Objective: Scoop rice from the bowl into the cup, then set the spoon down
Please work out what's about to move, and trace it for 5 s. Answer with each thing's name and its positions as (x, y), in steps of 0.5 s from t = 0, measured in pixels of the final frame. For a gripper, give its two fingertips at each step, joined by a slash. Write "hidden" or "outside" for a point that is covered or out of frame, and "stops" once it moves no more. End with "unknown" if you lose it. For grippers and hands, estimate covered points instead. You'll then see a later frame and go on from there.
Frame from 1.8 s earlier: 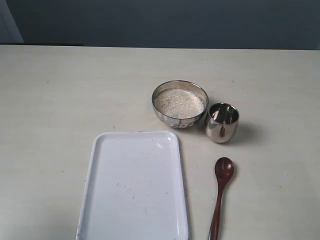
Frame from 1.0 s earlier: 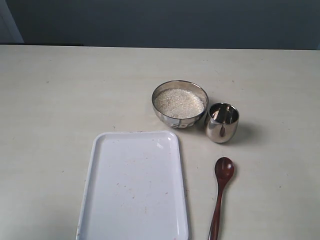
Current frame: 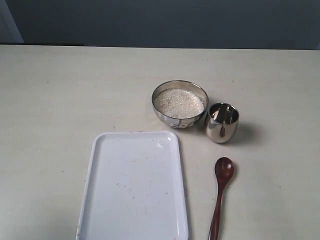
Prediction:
dark red wooden spoon: (220, 198) (220, 198) (220, 198) (220, 198) (220, 198) (220, 198) (220, 198) (220, 198) (220, 198) (230, 181) (237, 124)
robot's right gripper: outside outside (221, 138)/(221, 138) (198, 197)/(224, 198) (193, 224)/(220, 228) (200, 226)/(227, 231) (199, 229)/(225, 233) (194, 224)/(219, 229) (196, 229)/(222, 234) outside (257, 121)/(267, 113)

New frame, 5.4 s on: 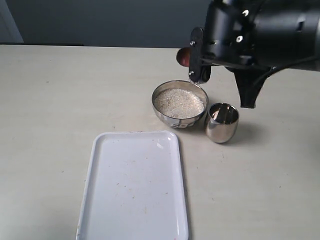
dark red wooden spoon: (216, 61) (220, 77) (214, 84) (209, 89) (204, 95) (195, 100) (190, 107) (192, 105) (189, 96) (194, 91) (198, 86)
robot's right gripper: (261, 68)/(263, 57) (262, 76)/(260, 66) (253, 75)/(251, 66) (243, 78)/(239, 70) (239, 82)/(235, 74) (228, 91)/(225, 84) (224, 104)/(221, 96) (234, 105)/(231, 97) (224, 98)/(222, 89) (229, 105)/(229, 97) (236, 98)/(237, 90)

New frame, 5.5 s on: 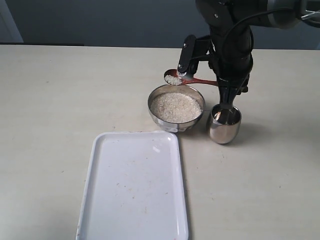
dark red wooden spoon: (203, 82) (204, 76) (209, 78) (225, 89) (243, 103) (262, 113) (268, 109) (266, 106) (264, 100) (263, 96) (262, 97)
robot's right gripper: (235, 96)/(237, 87) (236, 91)/(238, 83) (242, 92)/(245, 84) (253, 114)/(255, 106) (286, 121)/(289, 112) (297, 134)/(300, 125) (304, 127)/(307, 118) (302, 120)/(303, 110) (305, 113)/(305, 103) (301, 105)/(301, 95) (309, 111)/(308, 101)

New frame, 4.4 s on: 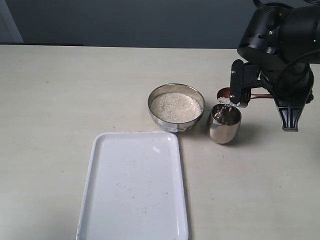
dark red wooden spoon: (263, 96) (262, 97) (262, 97) (261, 97) (259, 95) (261, 95) (261, 94) (261, 91) (256, 111) (211, 150) (152, 183)
robot's right gripper: (301, 105)/(301, 95) (305, 108)/(305, 98) (310, 106)/(308, 96) (302, 98)/(300, 88) (300, 94)/(297, 84) (304, 92)/(301, 83) (304, 88)/(301, 78) (304, 89)/(301, 79) (301, 122)/(304, 112) (189, 180)/(199, 175) (147, 232)/(157, 227)

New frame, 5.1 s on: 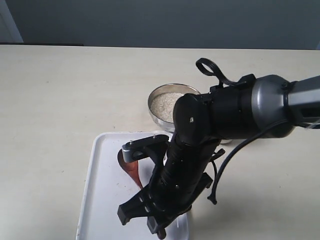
robot's right gripper: (148, 233)/(158, 228) (144, 223)/(157, 216) (146, 185)/(146, 185) (239, 74)/(239, 74) (285, 94)/(285, 94) (291, 100)/(291, 100) outside outside outside outside outside

